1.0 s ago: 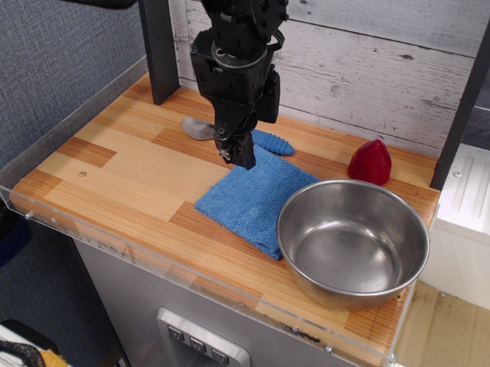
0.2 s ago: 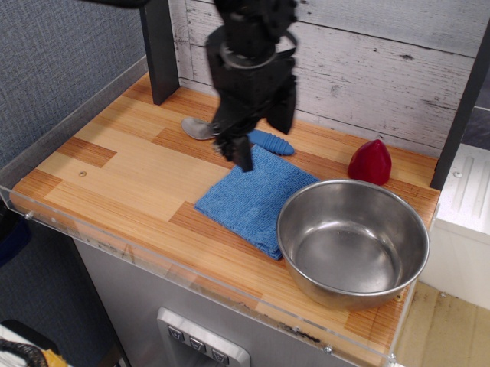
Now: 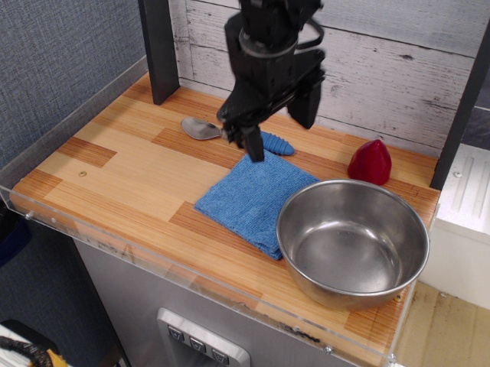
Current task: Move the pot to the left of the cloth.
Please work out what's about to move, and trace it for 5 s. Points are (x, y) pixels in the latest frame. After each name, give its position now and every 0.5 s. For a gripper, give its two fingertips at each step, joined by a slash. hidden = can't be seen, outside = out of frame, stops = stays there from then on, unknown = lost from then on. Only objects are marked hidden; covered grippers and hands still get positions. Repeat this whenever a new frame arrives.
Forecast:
steel bowl: (352, 245) (352, 245) (352, 245) (354, 245) (355, 245) (364, 233) (376, 213) (377, 190) (331, 151) (262, 131) (194, 110)
black robot gripper: (258, 161)/(308, 128) (266, 178)/(332, 163) (253, 200)/(324, 199) (262, 215)/(317, 216) (270, 230)/(310, 233) (283, 225)/(313, 229) (300, 208)/(322, 211) (302, 190)/(318, 190) (248, 164)/(263, 161) (189, 150)/(205, 145) (131, 137)/(146, 129)

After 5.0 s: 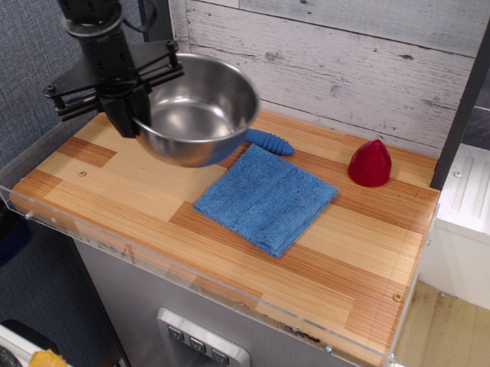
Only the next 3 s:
steel bowl: (194, 110) (139, 128) (119, 137) (113, 143) (115, 148) stops
black robot gripper: (131, 137)/(146, 129) (84, 161)/(100, 151) (71, 171)/(86, 161) (69, 176)/(84, 166) (73, 190)/(92, 173) (70, 192)/(106, 166) (67, 160)/(119, 129)

